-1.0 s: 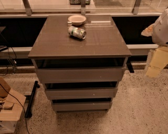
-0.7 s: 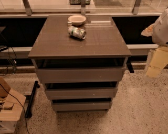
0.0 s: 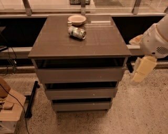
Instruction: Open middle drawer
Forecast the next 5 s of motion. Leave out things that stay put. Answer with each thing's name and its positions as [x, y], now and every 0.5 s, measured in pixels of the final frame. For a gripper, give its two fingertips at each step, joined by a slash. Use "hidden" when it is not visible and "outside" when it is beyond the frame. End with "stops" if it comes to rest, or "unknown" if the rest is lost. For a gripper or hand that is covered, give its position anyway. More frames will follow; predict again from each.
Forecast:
robot gripper: [130, 42]/[133, 84] [121, 48]/[122, 84] [122, 52]/[120, 87] [117, 64]/[113, 96] [113, 76]/[107, 106] [109, 79]/[103, 106] [106, 82]/[99, 107] [104, 83]/[96, 106] [102, 82]/[92, 102] [102, 84]/[91, 102] [103, 84]/[91, 100]

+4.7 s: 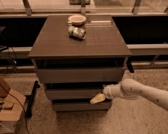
gray middle drawer: [81, 91] [81, 91] [81, 91] [81, 91] [81, 92] [81, 94] [81, 96] [81, 96] [81, 96] [81, 97] [81, 99]
robot gripper: [103, 85]/[91, 102] [102, 83]/[91, 99] [102, 82]/[90, 97] [101, 84]/[89, 98] [99, 86]/[91, 96] [97, 89]/[93, 95] [96, 91]/[90, 98] [97, 89]/[89, 101] [99, 90]/[91, 104] [100, 94]/[95, 107] [100, 99]/[96, 111]

